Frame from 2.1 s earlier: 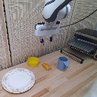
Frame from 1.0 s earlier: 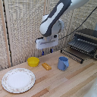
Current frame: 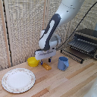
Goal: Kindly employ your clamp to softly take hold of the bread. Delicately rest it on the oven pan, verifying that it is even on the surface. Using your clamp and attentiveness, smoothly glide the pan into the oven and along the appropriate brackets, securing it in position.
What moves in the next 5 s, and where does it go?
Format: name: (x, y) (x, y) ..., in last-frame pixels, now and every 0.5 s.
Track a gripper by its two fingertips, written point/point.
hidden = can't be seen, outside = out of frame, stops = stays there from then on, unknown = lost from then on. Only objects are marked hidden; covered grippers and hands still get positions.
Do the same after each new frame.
golden bread roll: (47, 66) (47, 66) (47, 66) (46, 65) (46, 60) (47, 51) (49, 42) (53, 34) (60, 32) (68, 30) (72, 31)
gripper: (50, 62)/(43, 64) (51, 65)/(44, 67) (51, 65)/(44, 67) (49, 65)/(44, 66) (49, 60)/(44, 60) (50, 50)/(45, 50) (53, 42)/(47, 41) (57, 35)/(51, 33) (64, 29)/(59, 28) (72, 29)/(67, 28) (77, 32)/(73, 30)

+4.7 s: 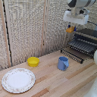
golden bread roll: (71, 30) (74, 31) (77, 34) (78, 37) (78, 39) (78, 42) (79, 44) stops
gripper: (75, 30)/(70, 29) (78, 32)/(74, 31) (81, 34)/(77, 33) (82, 37)/(78, 37) (83, 41)/(79, 40) (84, 42)/(79, 41) (84, 41)/(77, 40) (83, 34)/(75, 33) (84, 25)/(76, 24) (86, 24)/(77, 24) (88, 25)/(78, 26)

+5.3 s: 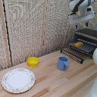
gripper: (87, 26)/(78, 28) (84, 28)/(76, 32) (84, 28)/(77, 32) (82, 26)/(75, 31) (75, 25)/(69, 31) (74, 25)/(68, 31) (72, 27)/(68, 34) (70, 31)/(67, 38) (72, 33)/(69, 40) (74, 39)/(71, 46) (76, 42)/(72, 48)

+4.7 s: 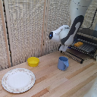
gray ridged oven pan: (83, 45) (83, 45) (83, 45) (83, 45) (83, 45) (84, 45) (85, 44) (85, 44) (87, 44) (88, 43) (89, 42)
gripper: (75, 41)/(71, 47) (77, 42)/(73, 49) (79, 44)/(75, 50) (79, 45)/(77, 51) (79, 48)/(78, 50) (80, 46)/(79, 48) (80, 45)/(79, 46) (81, 45)/(79, 47) (83, 45)/(82, 47) (85, 45)/(84, 47) (86, 44)/(84, 46)

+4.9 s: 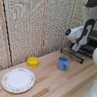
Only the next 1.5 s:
gripper: (86, 44)/(84, 46) (86, 44)/(84, 46) (86, 44)/(84, 46) (86, 43)/(83, 48)

